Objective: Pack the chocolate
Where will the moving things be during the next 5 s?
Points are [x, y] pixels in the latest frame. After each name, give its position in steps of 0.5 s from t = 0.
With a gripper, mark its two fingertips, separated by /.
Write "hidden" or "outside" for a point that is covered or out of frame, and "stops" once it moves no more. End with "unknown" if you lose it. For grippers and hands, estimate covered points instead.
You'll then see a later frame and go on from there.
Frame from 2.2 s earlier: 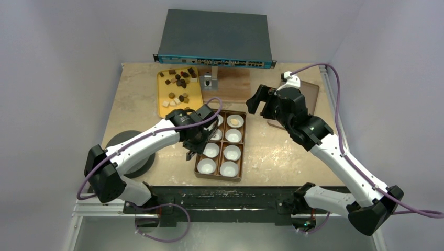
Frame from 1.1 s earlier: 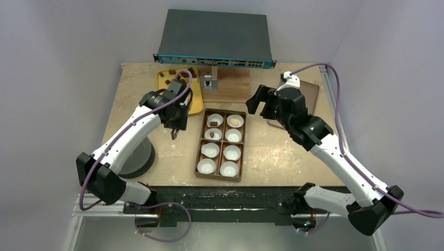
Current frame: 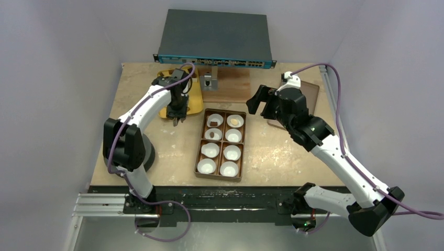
metal tongs: [181, 107] [182, 108] [181, 107] [179, 105] [183, 109] [191, 115] [210, 130] [220, 138] [213, 133] [203, 126] [194, 118]
square caramel chocolate: hidden hidden hidden hidden hidden [205, 105] [226, 117] [235, 125] [236, 130] [236, 134] [235, 138]
robot's left gripper: [176, 120]/[182, 121] [177, 119]/[183, 120] [177, 117]/[182, 118] [175, 115]/[180, 115] [176, 119]/[181, 120] [186, 124]/[191, 125] [204, 137]/[209, 139] [214, 147]/[219, 149] [213, 147]/[218, 149] [211, 146]/[217, 149] [192, 128]/[198, 130]

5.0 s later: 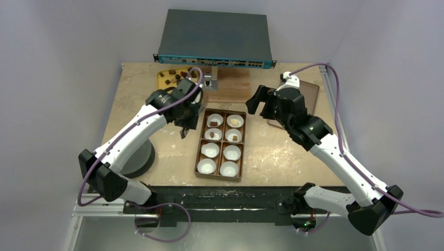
metal tongs: [193, 118] [177, 113] [165, 109] [164, 110] [164, 112] [165, 113] [163, 112] [171, 119] [184, 133] [192, 147] [196, 156]
white chocolate: hidden hidden hidden hidden hidden hidden hidden hidden [195, 117] [206, 132] [211, 143]
robot's left gripper: [189, 126]/[196, 128] [169, 118]/[176, 119] [161, 121]/[167, 120] [159, 122]/[166, 122] [160, 122]/[167, 122] [161, 123]/[167, 123] [160, 122]/[166, 122] [165, 128]/[171, 128] [178, 143]/[184, 144] [187, 160]/[192, 162] [189, 165]/[194, 167]

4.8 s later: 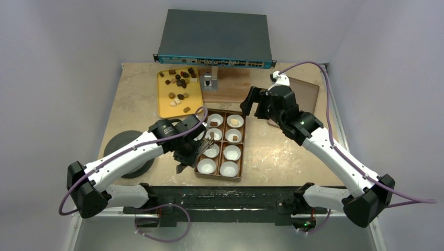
metal tongs: [195, 155] [196, 157] [195, 155] [189, 138] [181, 120] [172, 108] [168, 100] [167, 95] [167, 97] [169, 101] [169, 103]
robot's left gripper: [189, 164]/[194, 166] [189, 167]/[194, 169] [188, 166]/[195, 169] [188, 155]/[195, 158] [175, 130]/[182, 131] [166, 121]/[173, 121] [162, 112]/[169, 112] [163, 107]/[170, 107] [164, 107]/[171, 107] [166, 111]/[173, 110] [166, 113]/[172, 112]

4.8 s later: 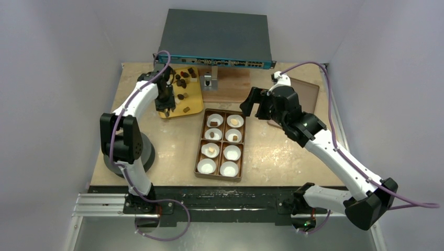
metal tongs: [169, 102] [169, 104] [166, 102] [164, 107] [168, 113] [178, 130] [186, 153] [191, 167] [191, 171] [189, 166] [181, 136]
round caramel chocolate: hidden hidden hidden hidden [173, 99] [187, 114] [201, 137] [207, 153] [208, 159] [209, 166] [209, 166]
robot's left gripper: [166, 112]/[172, 111] [166, 115]/[171, 114] [163, 114]/[168, 113] [162, 120]/[167, 119] [164, 123]/[169, 122] [174, 138]/[179, 138] [181, 163]/[187, 164] [183, 179]/[189, 181] [183, 180]/[189, 183] [180, 175]/[188, 178] [173, 145]/[181, 146]

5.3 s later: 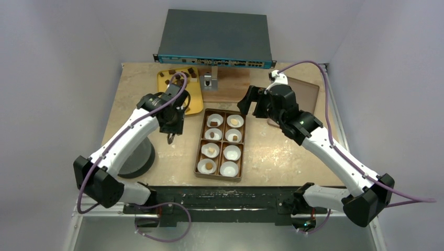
metal tongs: [178, 121] [181, 117] [181, 116] [181, 116] [181, 116] [181, 116] [180, 116] [180, 115] [179, 110] [188, 117] [206, 136]
rectangular brown chocolate: [187, 109] [187, 109] hidden hidden hidden hidden hidden hidden hidden [199, 102] [222, 119]
robot's left gripper: [171, 133]/[178, 133] [174, 126]/[182, 126] [175, 125]/[182, 126] [175, 125]/[182, 126] [174, 124]/[180, 125] [174, 123]/[181, 124] [174, 124]/[180, 125] [174, 123]/[179, 124] [172, 118]/[177, 119] [183, 126]/[188, 128] [200, 144]/[204, 146]

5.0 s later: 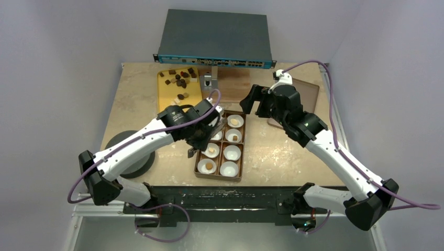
metal tongs: [207, 137] [214, 149] [218, 157] [212, 152] [195, 137] [178, 122] [171, 114] stops
rectangular brown chocolate: [224, 121] [231, 136] [234, 149] [233, 155] stops
robot's left gripper: [201, 146]/[206, 148] [208, 163]/[213, 166] [210, 165]/[215, 168] [209, 164]/[215, 168] [196, 145]/[203, 148] [170, 128]/[177, 129] [166, 123]/[172, 123] stops

